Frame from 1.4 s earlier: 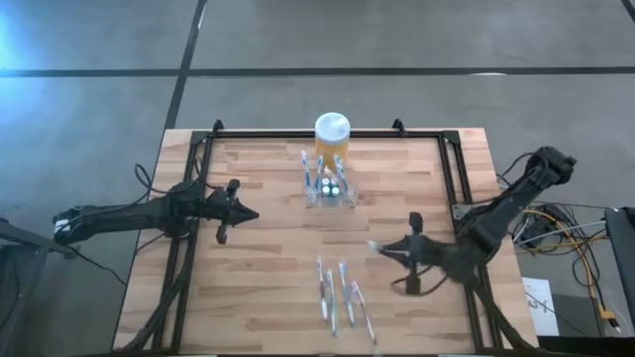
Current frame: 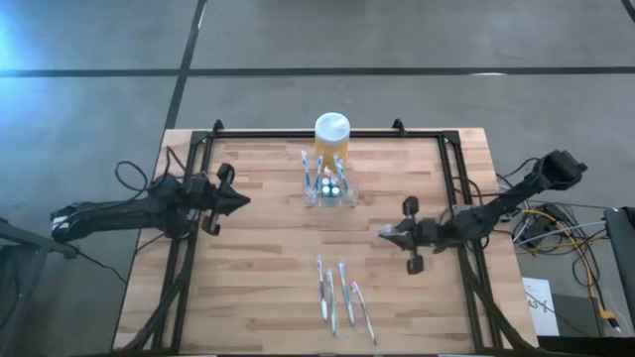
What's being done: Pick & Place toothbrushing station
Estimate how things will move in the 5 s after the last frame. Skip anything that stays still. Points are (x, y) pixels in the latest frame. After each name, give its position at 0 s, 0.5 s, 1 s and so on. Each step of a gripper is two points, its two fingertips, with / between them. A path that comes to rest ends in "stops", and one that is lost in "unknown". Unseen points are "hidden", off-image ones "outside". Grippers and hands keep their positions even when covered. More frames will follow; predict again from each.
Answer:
blue and white toothbrush: (385, 236) (354, 231) (323, 225) (314, 222) (311, 219) (310, 218) (310, 218) (304, 218) (279, 212) (262, 209) (254, 209)
robot's left gripper: (255, 201)/(255, 202) (278, 192)/(274, 206) (300, 192)/(296, 207) (314, 201)/(309, 216) (315, 209)/(308, 225) (315, 209)/(309, 225) (315, 213)/(313, 219) (313, 215)/(312, 217) (284, 206)/(283, 208) (258, 205)/(258, 206) (256, 204)/(255, 206)
robot's right gripper: (379, 233)/(379, 233) (338, 229)/(338, 228) (319, 225)/(319, 225) (311, 220)/(311, 219) (310, 218)/(310, 217) (310, 217)/(310, 216) (310, 216)/(310, 216) (310, 218)/(311, 212) (331, 210)/(333, 198) (381, 188)/(381, 186) (397, 194)/(397, 194)

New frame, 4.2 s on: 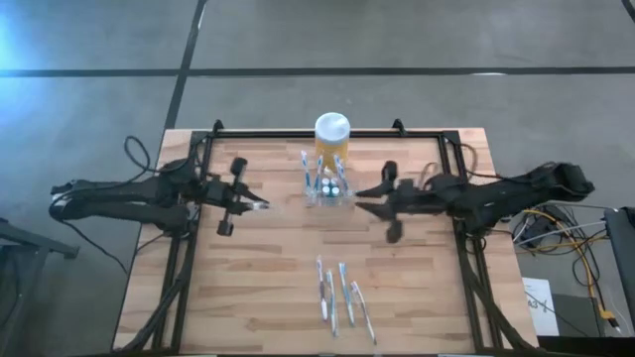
blue and white toothbrush: (266, 208) (259, 210) (250, 206) (258, 186) (285, 175) (311, 176) (312, 178) stops
robot's left gripper: (268, 202)/(267, 204) (259, 205)/(258, 207) (252, 202)/(252, 204) (255, 185)/(255, 186) (303, 167)/(303, 169) (312, 169)/(313, 170) (315, 176)/(315, 177) (315, 178)/(316, 182) (315, 180)/(317, 191) (308, 169)/(311, 186) (273, 173)/(274, 184)
robot's right gripper: (355, 203)/(355, 195) (389, 189)/(389, 189) (400, 195)/(400, 195) (396, 199)/(396, 199) stops

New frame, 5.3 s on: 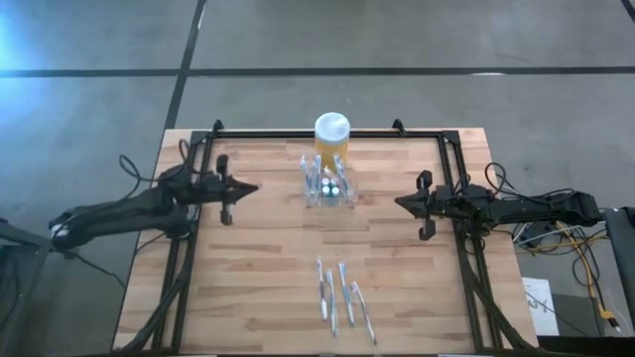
robot's left gripper: (257, 186)/(257, 186) (253, 203)/(253, 203) (255, 207)/(255, 207) stops
robot's right gripper: (394, 200)/(394, 200) (394, 197)/(394, 197) (394, 196)/(394, 195) (394, 196)/(394, 196) (394, 196)/(394, 196) (397, 188)/(397, 188) (377, 207)/(377, 207) (377, 247)/(377, 247) (360, 297)/(364, 290) (355, 311)/(365, 302) (364, 327)/(375, 318)

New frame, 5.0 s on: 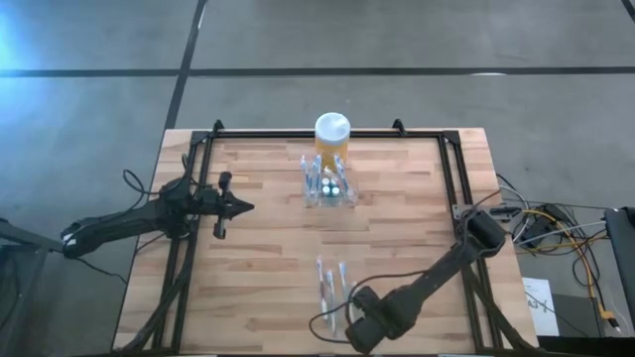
pink and white toothbrush: (365, 312) (365, 312) (364, 312) (359, 305) (355, 275) (375, 228) (402, 212) (409, 202) (390, 187) (353, 182) (346, 179)
robot's right gripper: (364, 327)/(375, 318) (367, 320)/(377, 311) (371, 313)/(379, 302) (373, 303)/(373, 302) (360, 276)/(360, 276) (374, 228)/(374, 227) (403, 209)/(403, 209) (405, 210)/(405, 209) (388, 188)/(388, 187) (350, 177)/(350, 177) (345, 174)/(345, 174)

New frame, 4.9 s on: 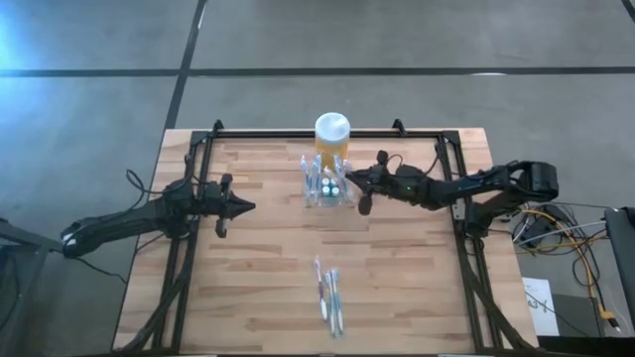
robot's right gripper: (345, 174)/(345, 174) (345, 178)/(345, 178) (346, 183)/(346, 183) (349, 185)/(353, 178) (358, 200)/(360, 191) (360, 247)/(362, 236) (336, 281)/(340, 272) (333, 294)/(341, 283) (335, 295)/(343, 285) (348, 288)/(355, 277) (346, 289)/(355, 278)

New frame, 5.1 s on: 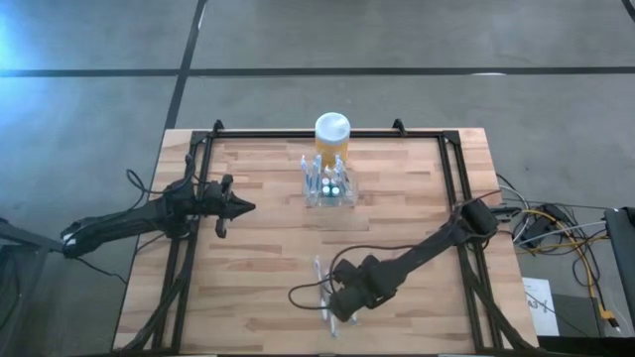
light blue toothbrush: (347, 295) (350, 293) (350, 289) (336, 274) (322, 258) (316, 238) (313, 231) stops
robot's left gripper: (256, 208)/(256, 209) (256, 209)/(256, 209) (256, 209)/(256, 210) (256, 209)/(256, 210) (256, 212)/(256, 212) (257, 208)/(255, 217) (264, 205)/(261, 219) (282, 207)/(279, 222) (307, 221)/(303, 237) (320, 222)/(316, 238) (318, 233)/(317, 236)
robot's right gripper: (343, 293)/(352, 282) (345, 297)/(354, 287) (349, 291)/(353, 286) (345, 272)/(345, 271) (326, 254)/(327, 253) (315, 235)/(315, 234) (308, 235)/(308, 234) (308, 233)/(308, 232) stops

